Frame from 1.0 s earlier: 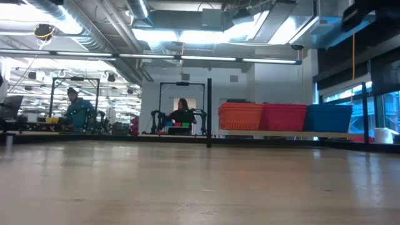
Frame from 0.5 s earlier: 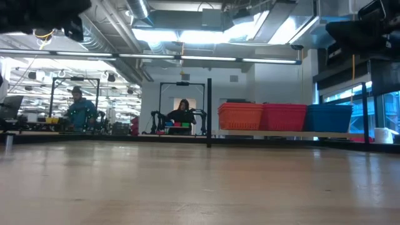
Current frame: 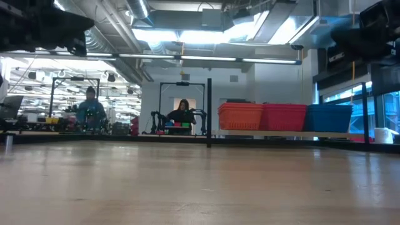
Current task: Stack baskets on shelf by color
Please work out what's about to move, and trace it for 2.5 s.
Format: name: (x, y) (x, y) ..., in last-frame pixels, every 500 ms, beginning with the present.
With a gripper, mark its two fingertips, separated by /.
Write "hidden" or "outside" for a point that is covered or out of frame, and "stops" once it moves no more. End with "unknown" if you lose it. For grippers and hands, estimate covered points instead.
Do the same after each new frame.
left gripper: (94, 22)/(92, 22) (94, 50)/(91, 49) (95, 52)/(92, 51) stops
right gripper: (330, 34)/(333, 32) (326, 45)/(328, 43) stops

